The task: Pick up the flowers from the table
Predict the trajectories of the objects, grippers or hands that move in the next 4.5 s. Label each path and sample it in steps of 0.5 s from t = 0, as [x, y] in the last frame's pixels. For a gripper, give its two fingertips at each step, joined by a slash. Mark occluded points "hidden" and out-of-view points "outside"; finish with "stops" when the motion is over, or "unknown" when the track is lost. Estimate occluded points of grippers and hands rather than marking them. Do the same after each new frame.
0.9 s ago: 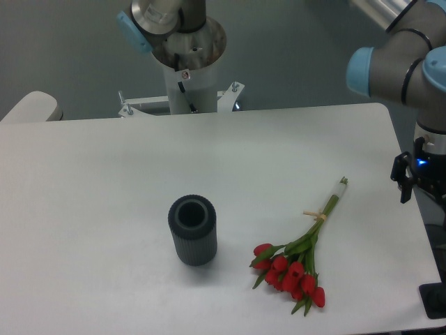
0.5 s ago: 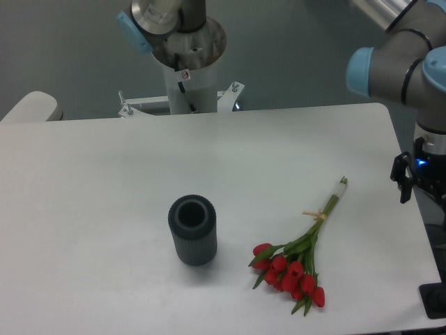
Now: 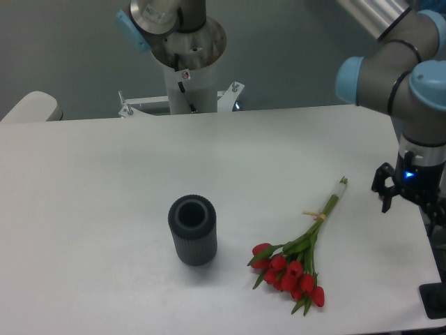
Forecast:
bouquet of red tulips: [298, 255] [298, 255] [298, 255] [296, 253] [295, 253] [295, 253] [295, 254] [296, 257] [304, 271] [331, 272]
gripper: [430, 231]/[388, 209] [405, 239]/[361, 223] [374, 243]/[334, 227] [339, 240]/[303, 222] [325, 233]/[292, 214] [323, 242]/[291, 223] [314, 246]/[284, 226] [304, 249]/[301, 247] [313, 269]/[310, 266] [335, 271]/[331, 268]

